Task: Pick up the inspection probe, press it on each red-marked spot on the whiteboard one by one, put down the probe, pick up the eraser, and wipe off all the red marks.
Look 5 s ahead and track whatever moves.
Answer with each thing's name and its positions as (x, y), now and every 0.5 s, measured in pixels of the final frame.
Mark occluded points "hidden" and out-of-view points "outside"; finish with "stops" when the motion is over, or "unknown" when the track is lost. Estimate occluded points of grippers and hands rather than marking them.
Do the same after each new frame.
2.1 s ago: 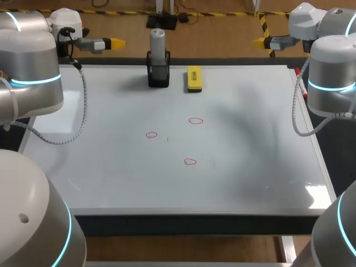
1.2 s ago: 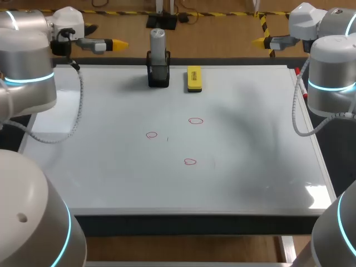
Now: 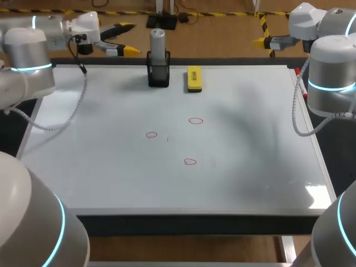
silver inspection probe: (159, 56) (159, 56) (159, 56) (159, 56) (158, 50) (157, 43) (156, 36) (147, 28) (135, 23) (113, 36) (91, 50)
robot's left gripper: (137, 37) (152, 37) (163, 39) (165, 40) (164, 40) (163, 34) (162, 22) (159, 9) (138, 5) (108, 19) (84, 37)

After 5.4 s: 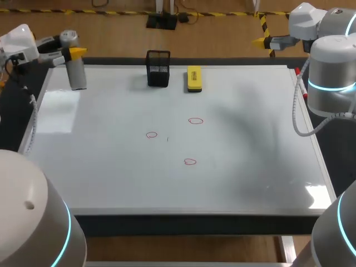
robot's right gripper: (270, 30) (265, 33) (247, 40) (237, 45) (235, 45) (230, 47) (218, 58) (210, 69) (199, 77) stops

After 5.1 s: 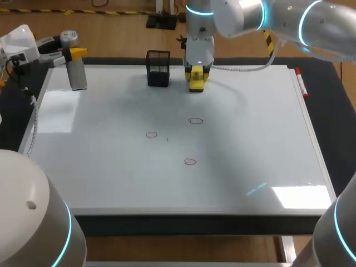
silver inspection probe: (74, 60) (74, 60) (74, 60) (74, 60) (74, 60) (81, 64) (94, 71) (113, 90) (134, 103) (142, 107) (146, 109)
yellow whiteboard eraser: (197, 79) (205, 75) (232, 77) (254, 87) (262, 92) stops
robot's left gripper: (77, 43) (77, 43) (77, 43) (77, 43) (77, 43) (78, 43) (96, 53) (117, 73) (138, 87) (147, 92) (152, 95)
robot's right gripper: (197, 78) (206, 74) (232, 76) (257, 87) (265, 91) stops

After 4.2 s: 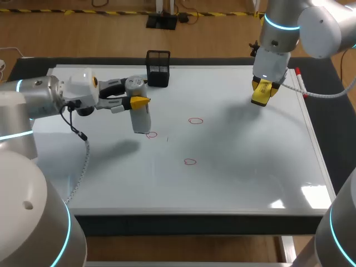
silver inspection probe: (139, 105) (145, 108) (147, 110) (148, 111) (148, 111) (148, 111) (133, 103) (109, 88) (86, 76) (70, 74) (61, 73)
robot's left gripper: (143, 89) (150, 93) (153, 95) (153, 97) (152, 97) (153, 98) (147, 93) (123, 75) (86, 58) (64, 55) (63, 55)

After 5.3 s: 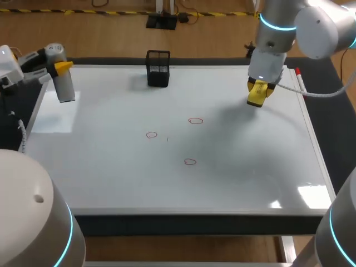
yellow whiteboard eraser: (258, 93) (224, 102) (187, 116) (160, 125) (143, 129) (142, 132) (140, 135) (150, 133) (159, 132) (165, 125) (177, 110)
robot's right gripper: (260, 92) (225, 101) (188, 115) (160, 123) (143, 127) (138, 132) (141, 134) (151, 132) (161, 132) (163, 127) (175, 110)

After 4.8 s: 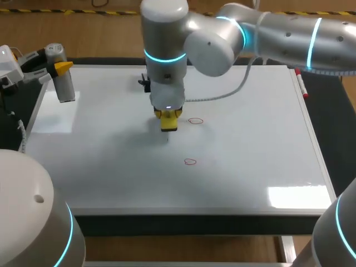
silver inspection probe: (61, 73) (61, 73) (61, 73) (61, 73) (61, 73) (62, 74) (80, 78) (113, 84) (145, 89) (170, 92) (186, 94)
yellow whiteboard eraser: (169, 116) (190, 101) (216, 91) (243, 81) (251, 78) stops
robot's left gripper: (62, 55) (63, 55) (63, 55) (62, 55) (63, 55) (63, 55) (83, 60) (115, 66) (151, 74) (176, 76) (194, 78)
robot's right gripper: (169, 115) (191, 101) (222, 90) (247, 81) (254, 78) stops

